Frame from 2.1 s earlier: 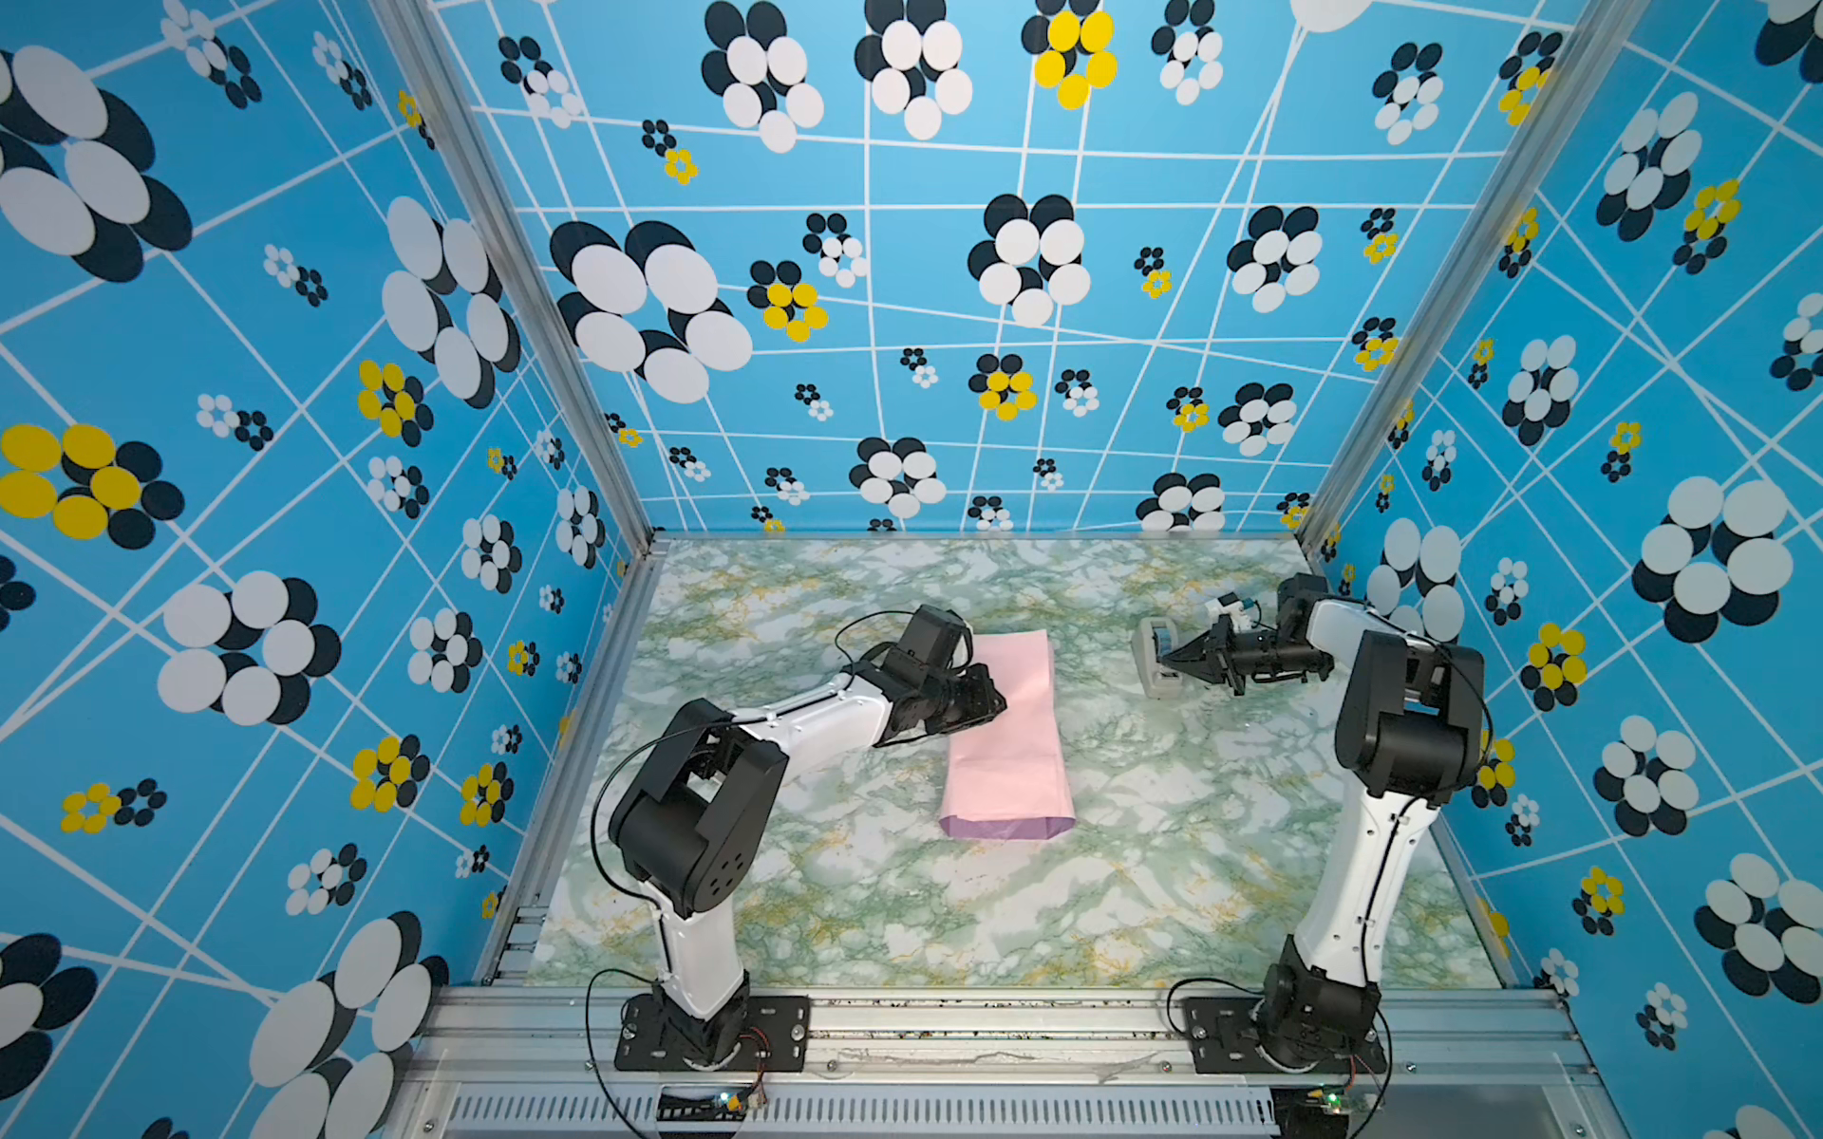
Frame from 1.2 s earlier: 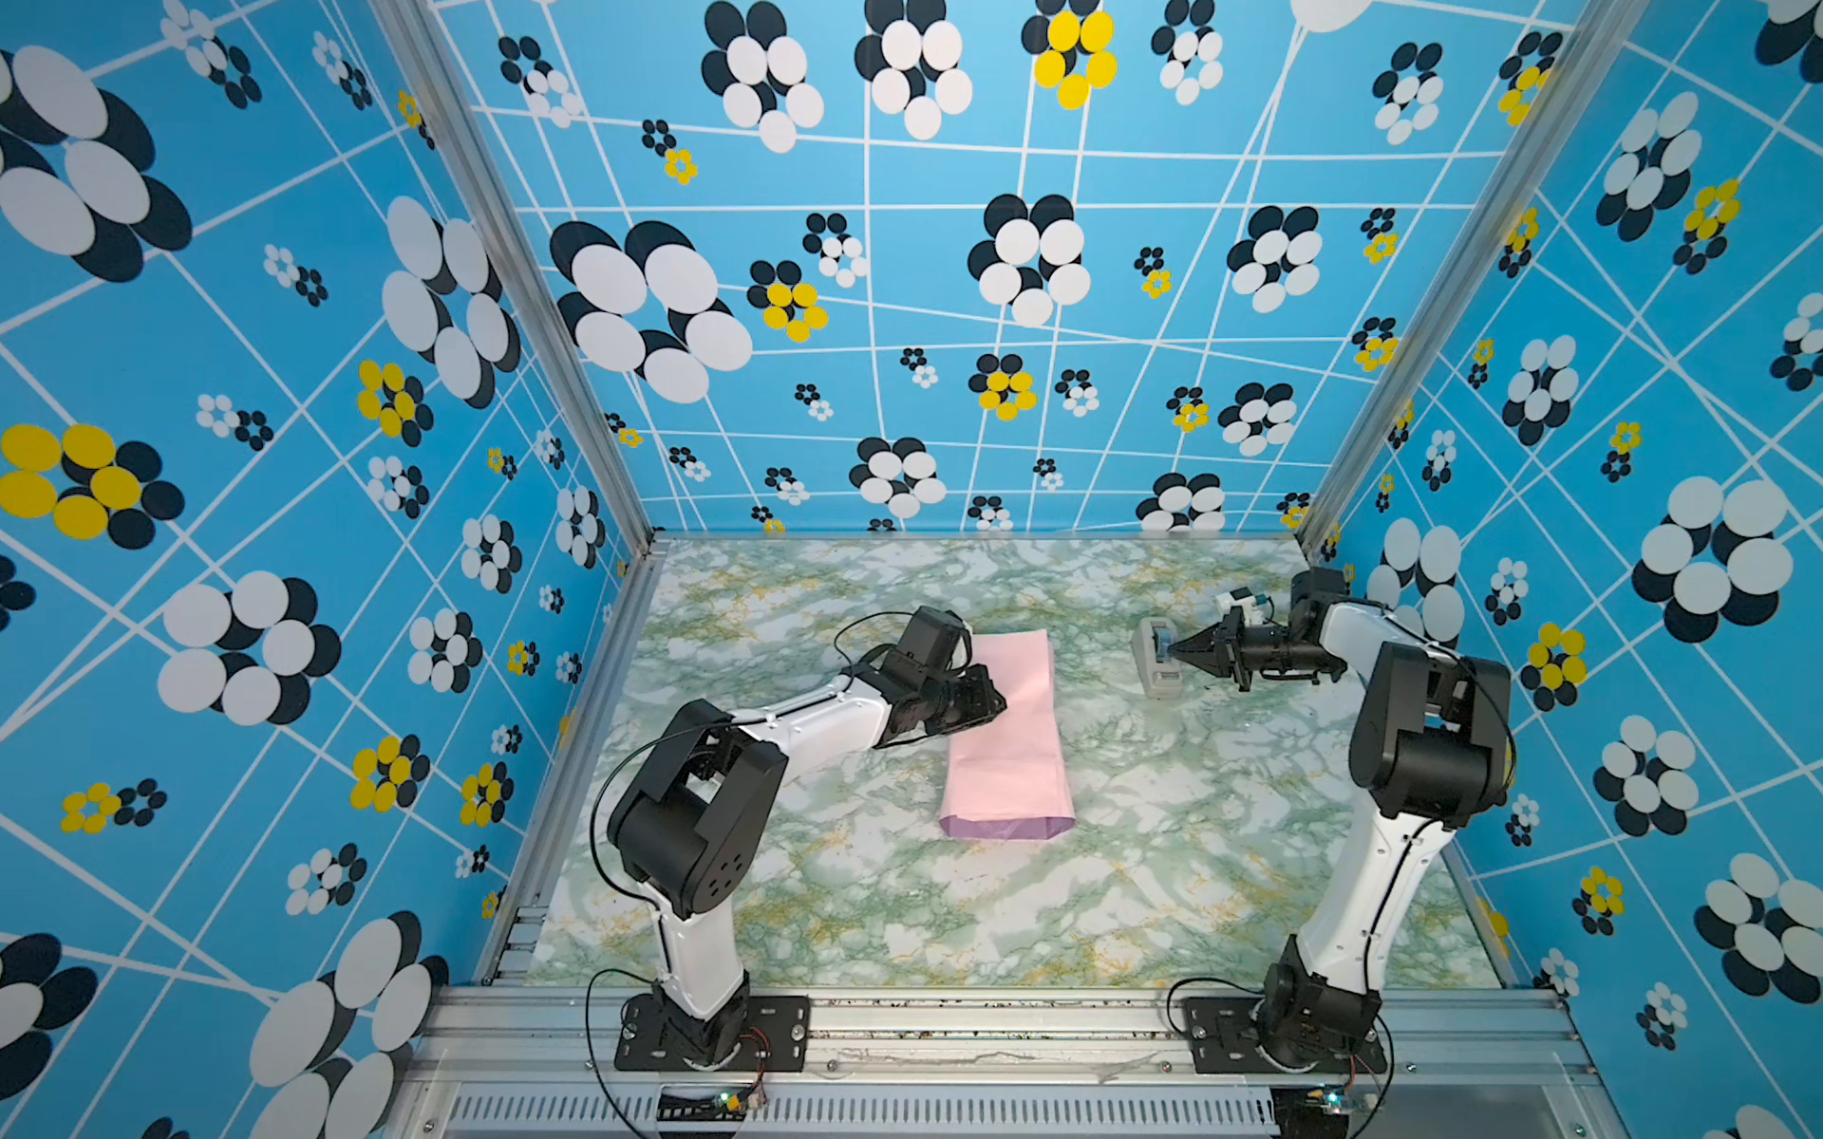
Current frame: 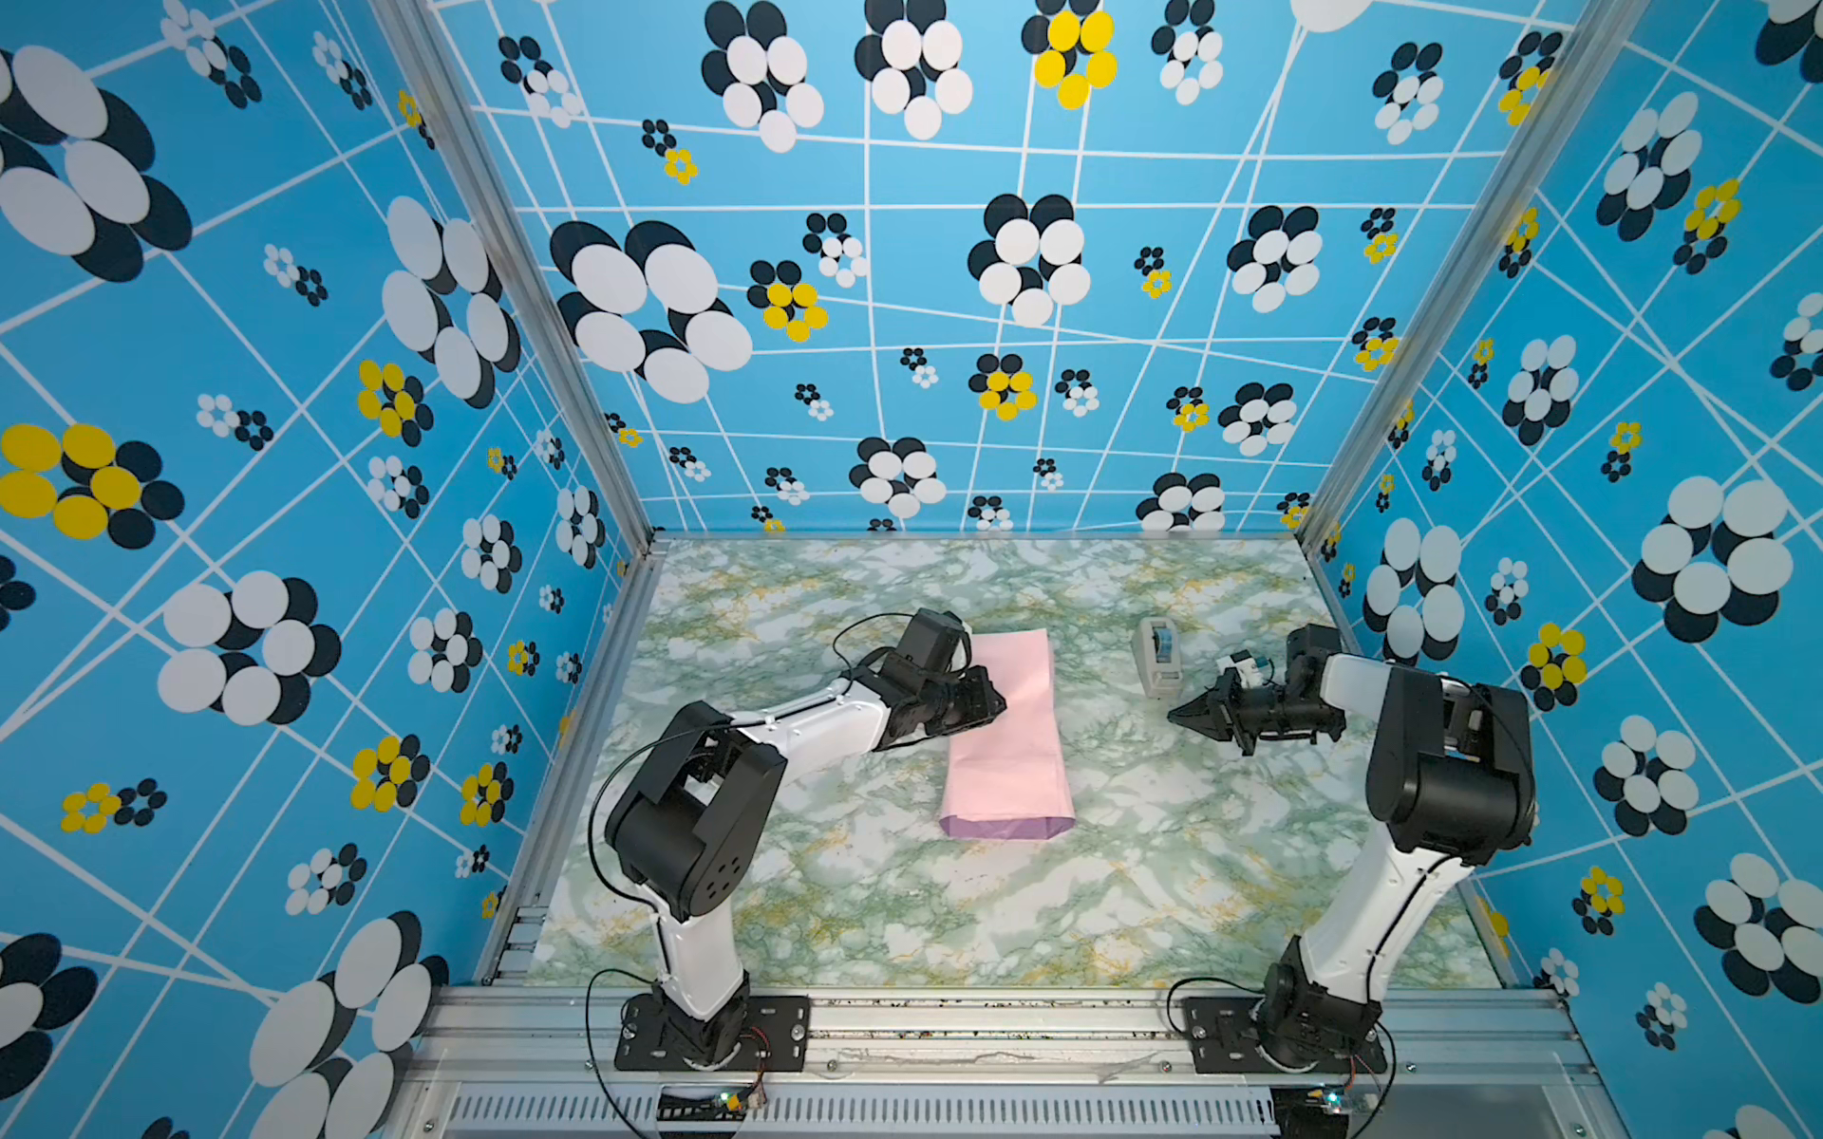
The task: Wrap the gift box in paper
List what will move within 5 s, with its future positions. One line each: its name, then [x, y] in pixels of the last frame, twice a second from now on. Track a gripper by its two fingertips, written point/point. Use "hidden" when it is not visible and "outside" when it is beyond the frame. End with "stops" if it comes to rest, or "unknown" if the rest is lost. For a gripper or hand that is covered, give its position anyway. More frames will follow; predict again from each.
clear tape strip: [1168, 695] [1168, 698] [1165, 703] [1170, 705] [1170, 716] [1179, 732] [1175, 720] stops
robot's right gripper: [1169, 716]/[1169, 716] [1169, 721]/[1170, 722] [1160, 723]/[1160, 724] [1179, 722]/[1180, 723] [1172, 737]/[1173, 737] [1186, 777]/[1187, 777] [1182, 694]/[1198, 710] [1166, 682]/[1178, 696] [1160, 686]/[1169, 696] stops

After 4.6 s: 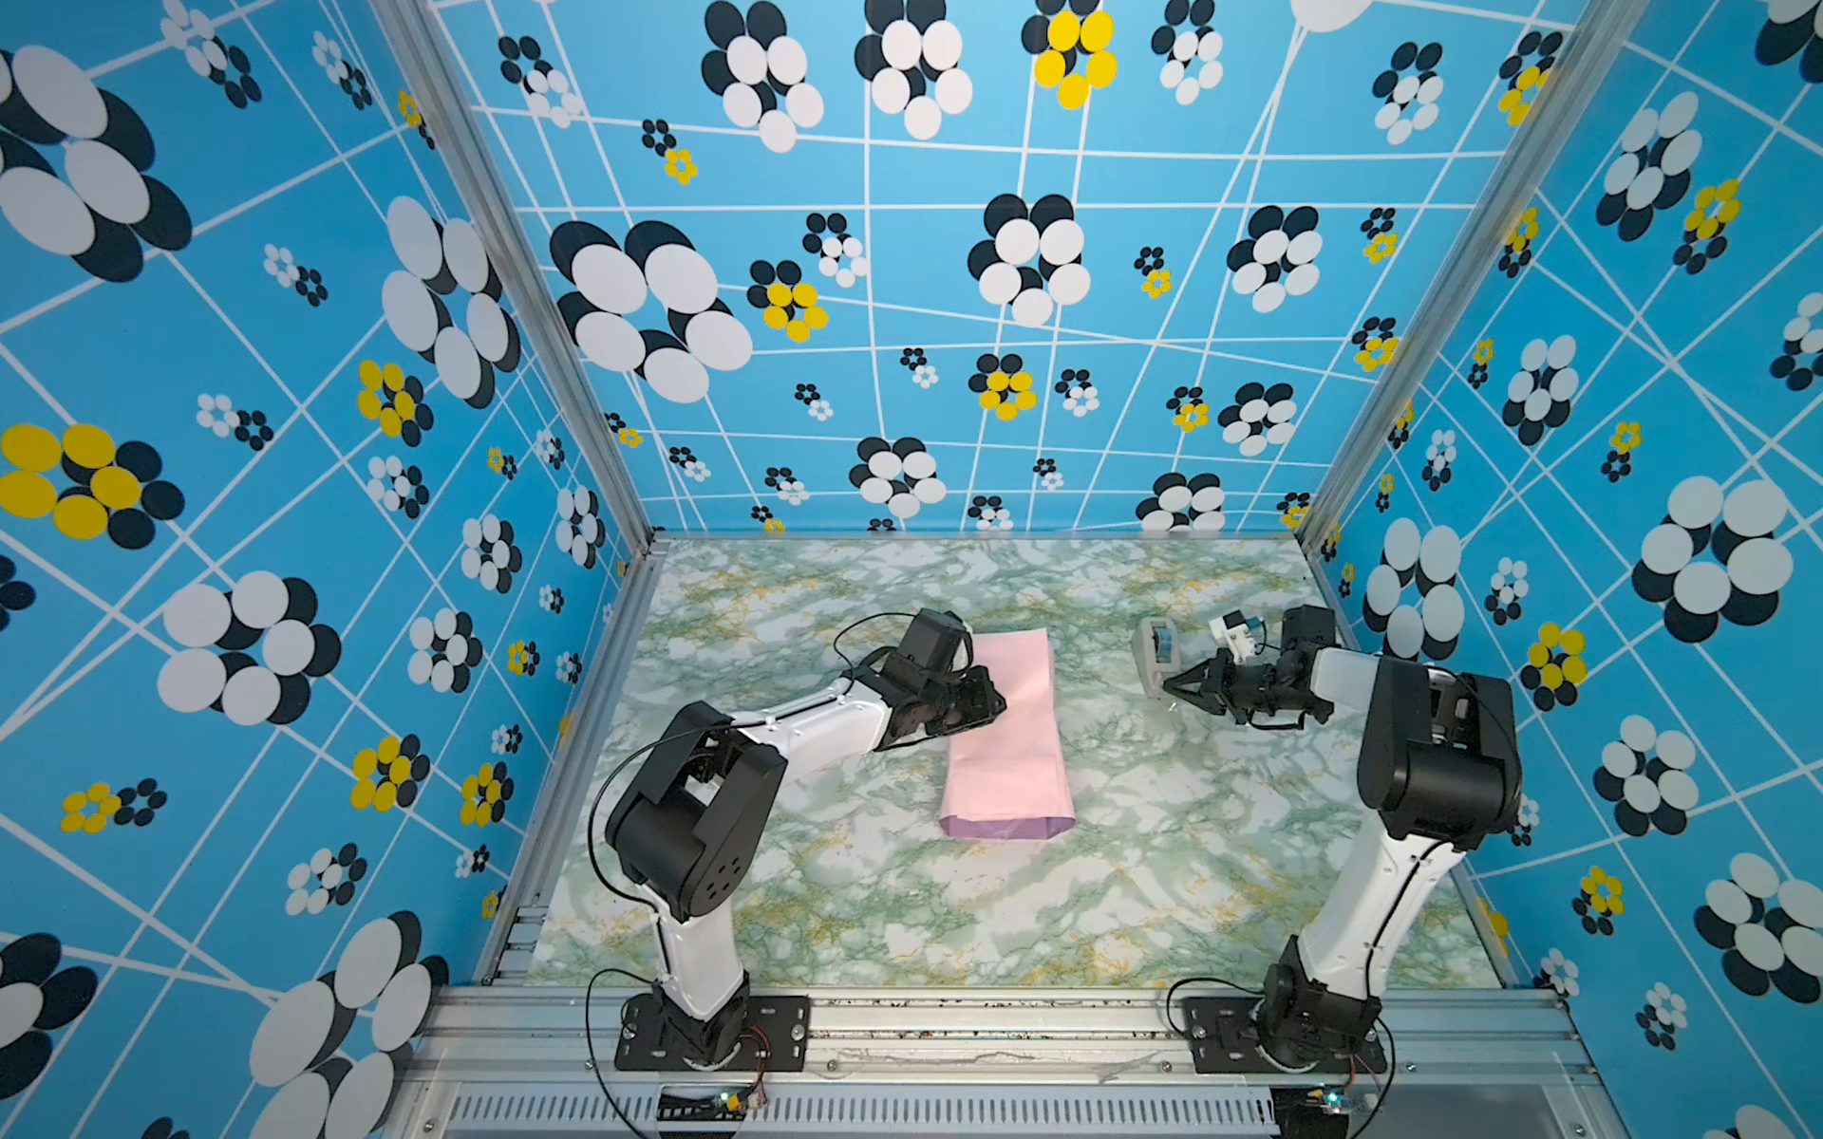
clear tape strip: [1168, 703] [1169, 709] [1171, 715] [1164, 692] [1113, 673] [1057, 686] [1044, 697] stops
robot's right gripper: [1165, 685]/[1165, 685] [1164, 687]/[1164, 688] [1171, 706]/[1171, 707] [1179, 658]/[1179, 659] [1093, 664]/[1094, 664] [1041, 675]/[1042, 675] [1034, 678]/[1034, 679] [1047, 688]/[1048, 689] [1056, 696]/[1057, 696] [1060, 684]/[1060, 685] [1063, 700]/[1063, 701]

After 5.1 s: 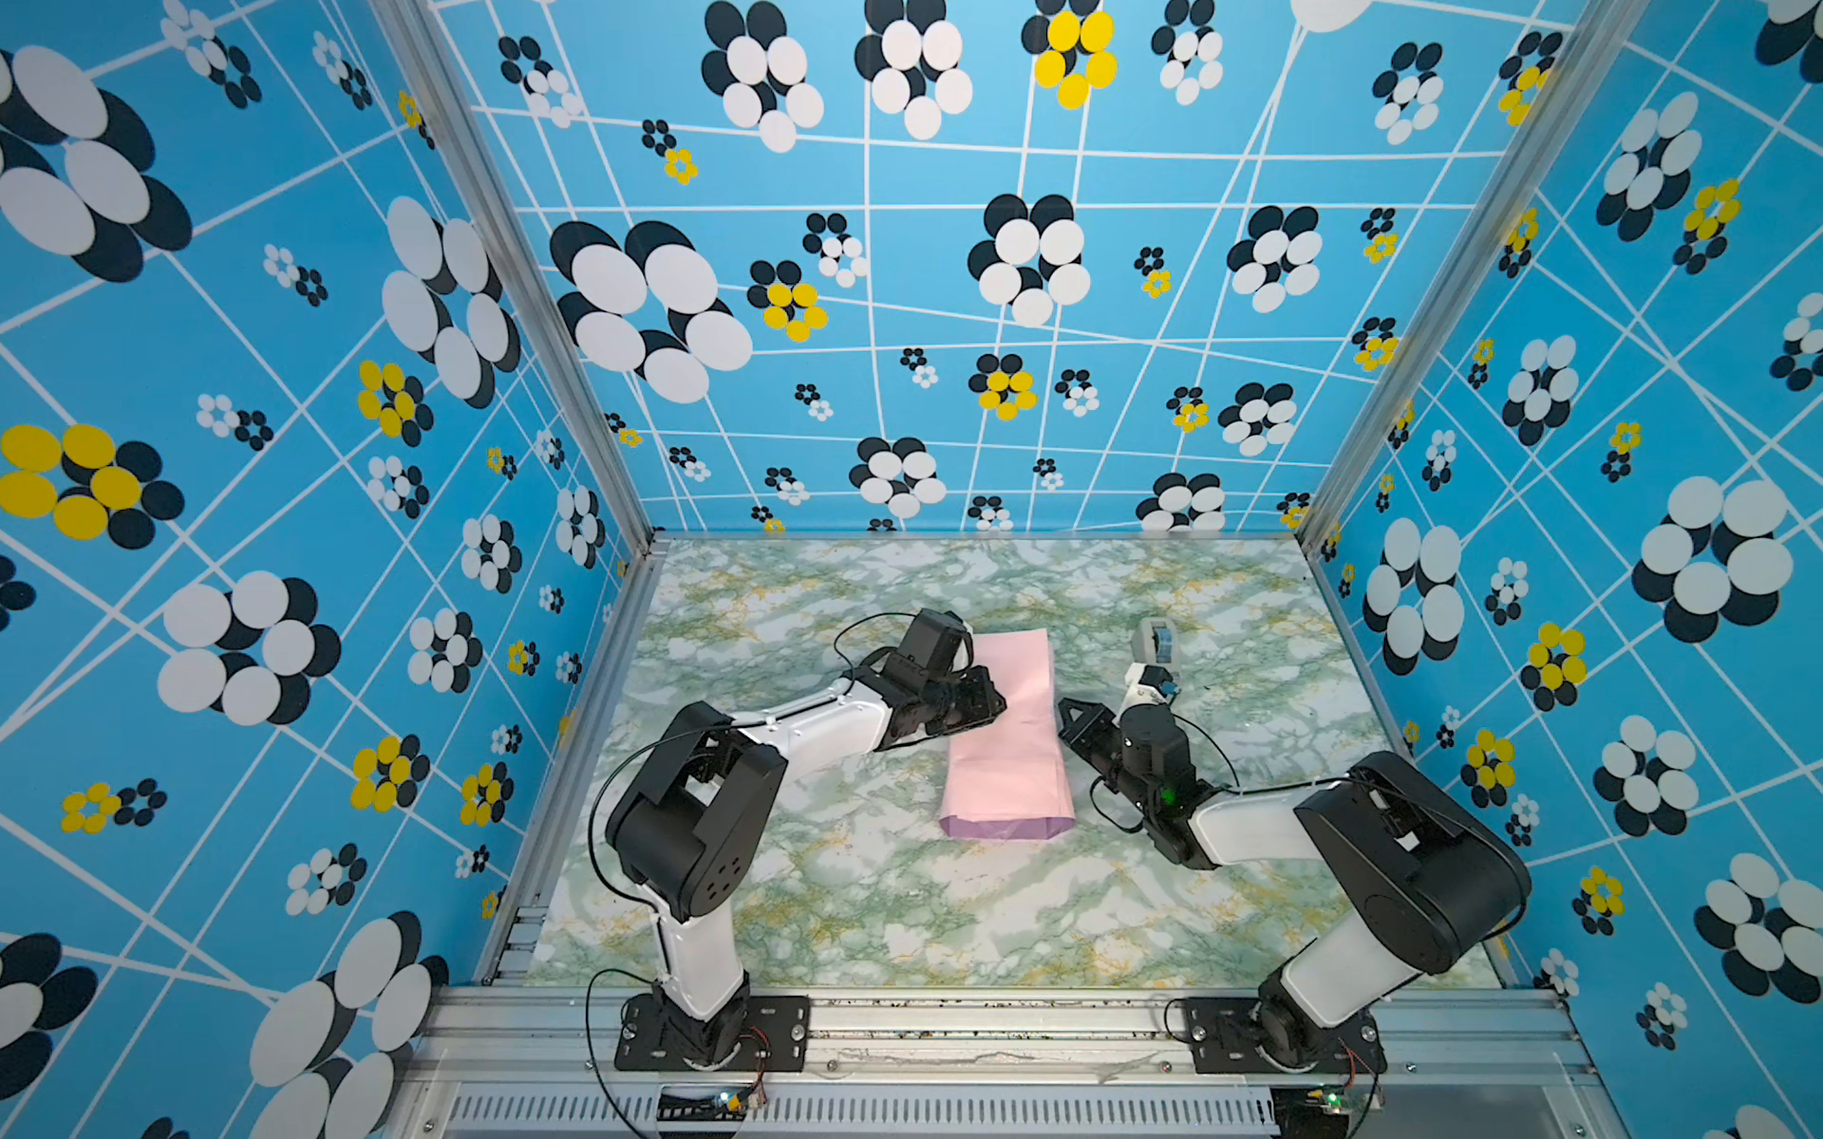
robot's right gripper: [1062, 702]/[1063, 702] [1054, 705]/[1061, 713] [1062, 702]/[1064, 704] [1069, 698]/[1078, 705] [1070, 700]/[1070, 700] [1041, 672]/[1042, 673] [1040, 671]/[1040, 671] [1057, 692]/[1057, 693] [1067, 700]/[1068, 700] stops

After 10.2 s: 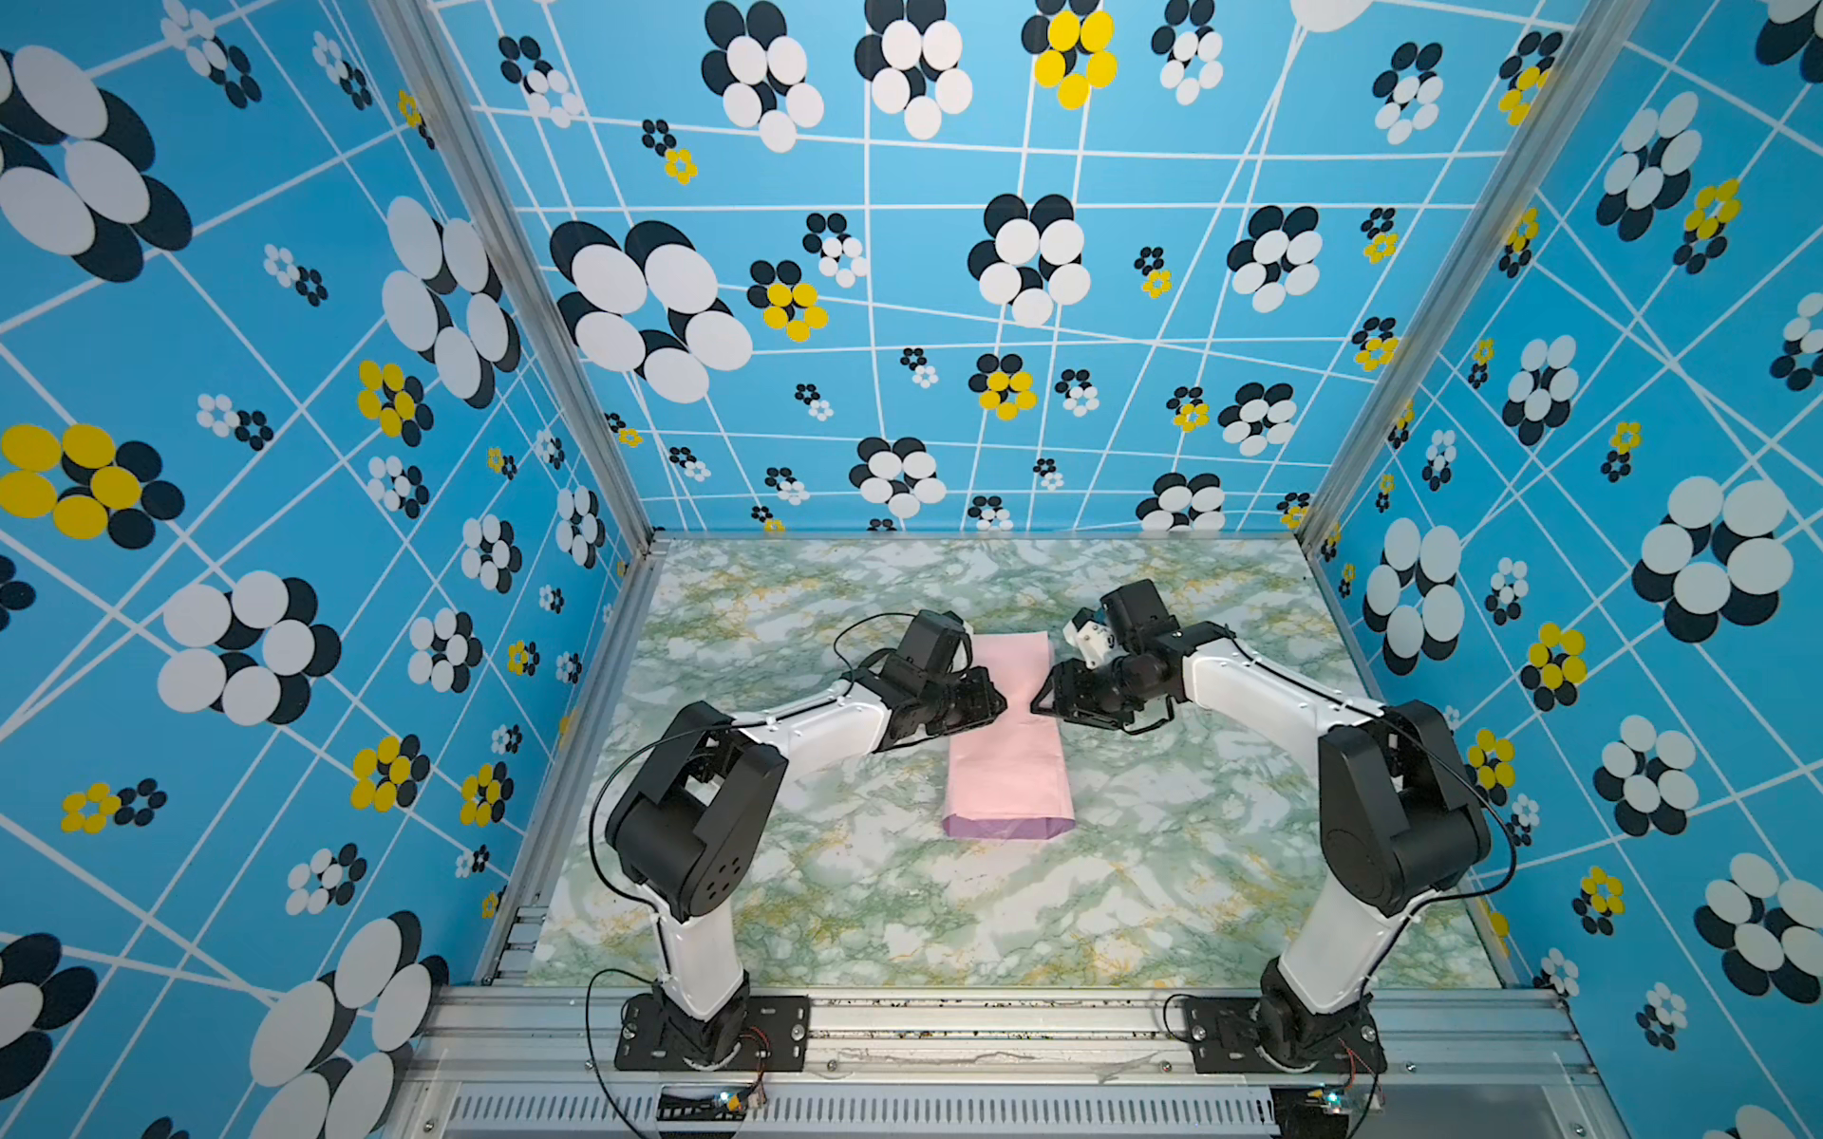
pink paper-wrapped gift box: [1006, 738] [1006, 738] [1003, 738] [1003, 738] [1006, 738] [1008, 738] [1006, 728] [1003, 719] [1000, 711] stops
clear tape strip: [1034, 709] [1034, 709] [1034, 709] [1034, 709] [1034, 709] hidden hidden [1034, 689] [1029, 680] [1021, 671] hidden
robot's left gripper: [996, 708]/[1005, 705] [996, 707]/[1005, 705] [968, 674]/[1000, 663] [938, 728]/[966, 716] [938, 718]/[977, 709] [997, 726]/[1025, 785] [987, 711]/[1007, 774] [990, 709]/[1006, 755] [988, 711]/[1004, 752] [993, 708]/[1011, 752] [989, 677]/[1019, 730]
robot's right gripper: [1032, 708]/[1063, 717] [1035, 713]/[1050, 717] [1039, 699]/[1072, 706] [1036, 724]/[1055, 728] [1038, 710]/[1071, 717] [1069, 762]/[1103, 776] [1070, 763]/[1103, 777] [1062, 773]/[1099, 778] [1043, 756]/[1079, 758] [1047, 745]/[1057, 745] [1050, 746]/[1051, 746]

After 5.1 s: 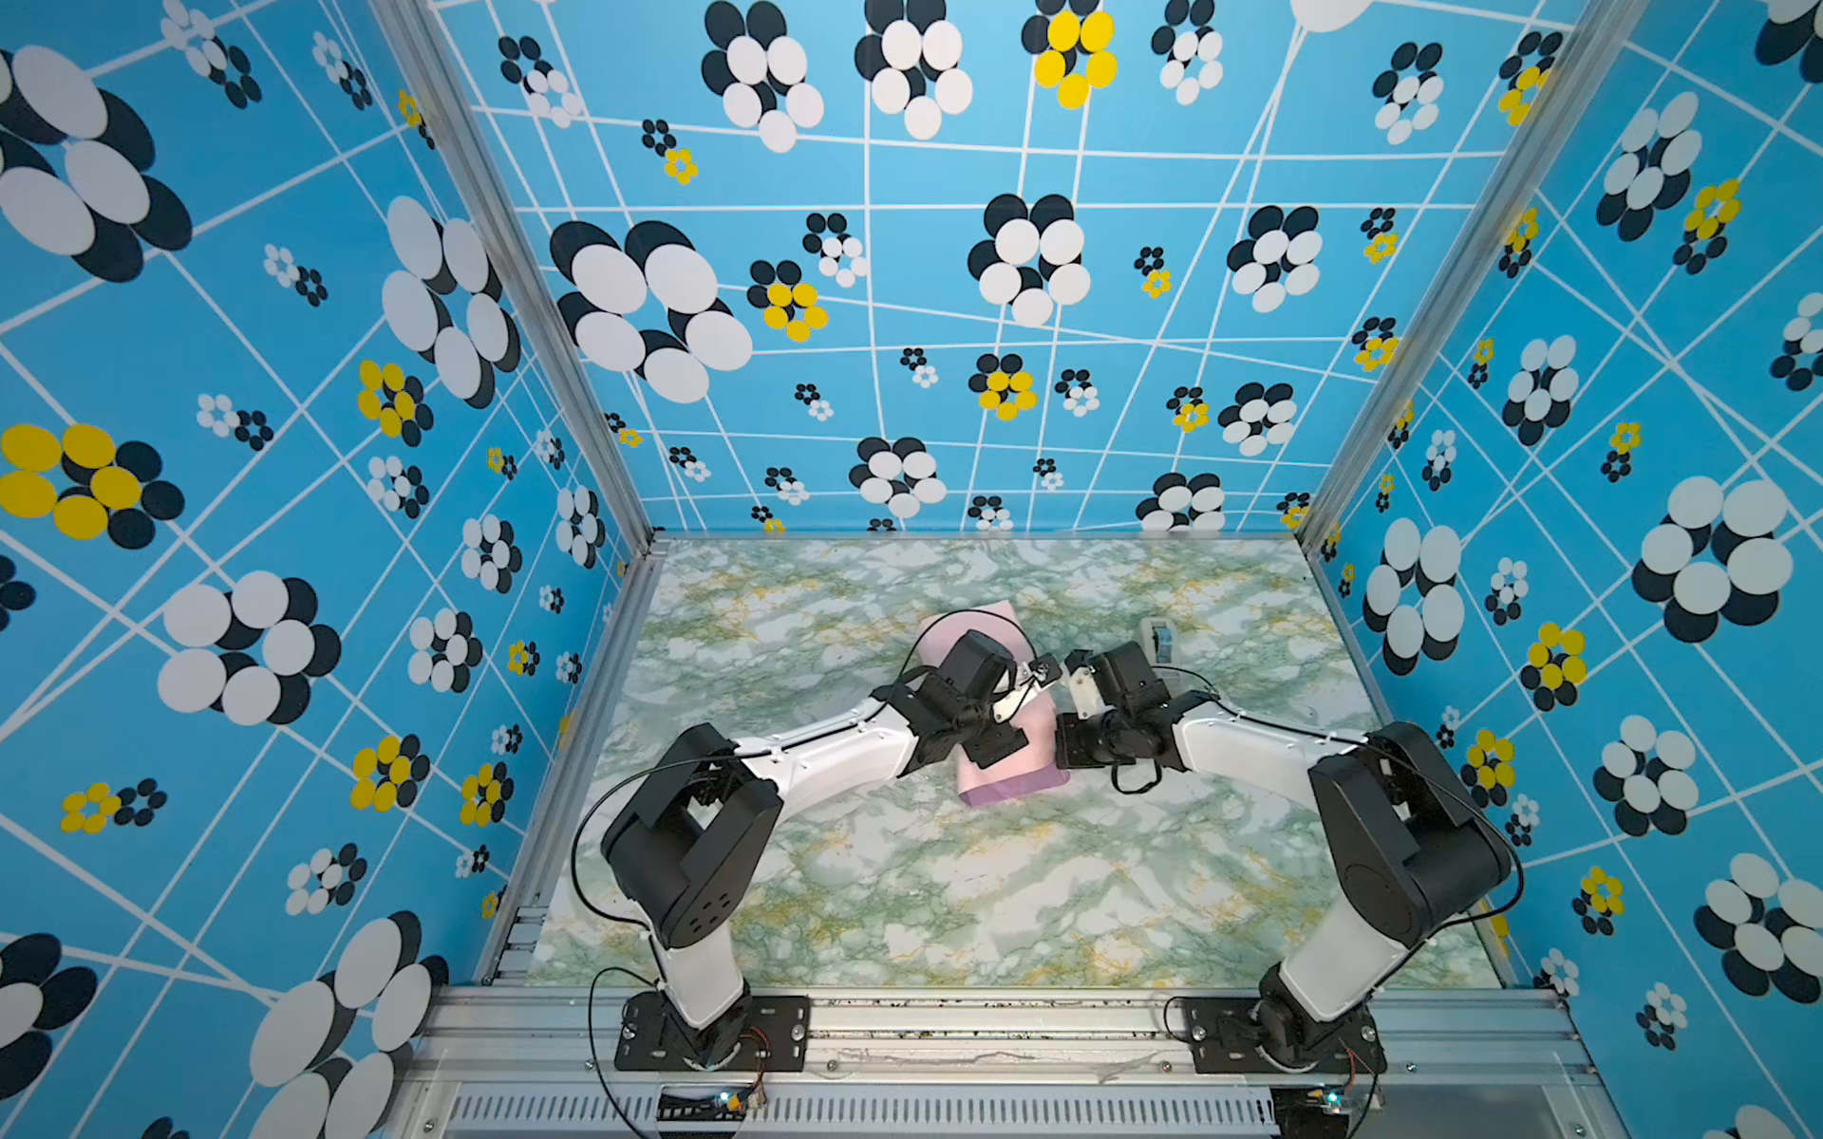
robot's right gripper: [1050, 748]/[1050, 748] [1048, 756]/[1072, 756] [1057, 748]/[1085, 744] [1057, 742]/[1057, 741] [1064, 752]/[1064, 752] [1070, 765]/[1071, 765] [1081, 753]/[1103, 758] [1076, 741]/[1086, 745] [1051, 739]/[1057, 741] [1038, 742]/[1041, 743] [1039, 750]/[1039, 751]

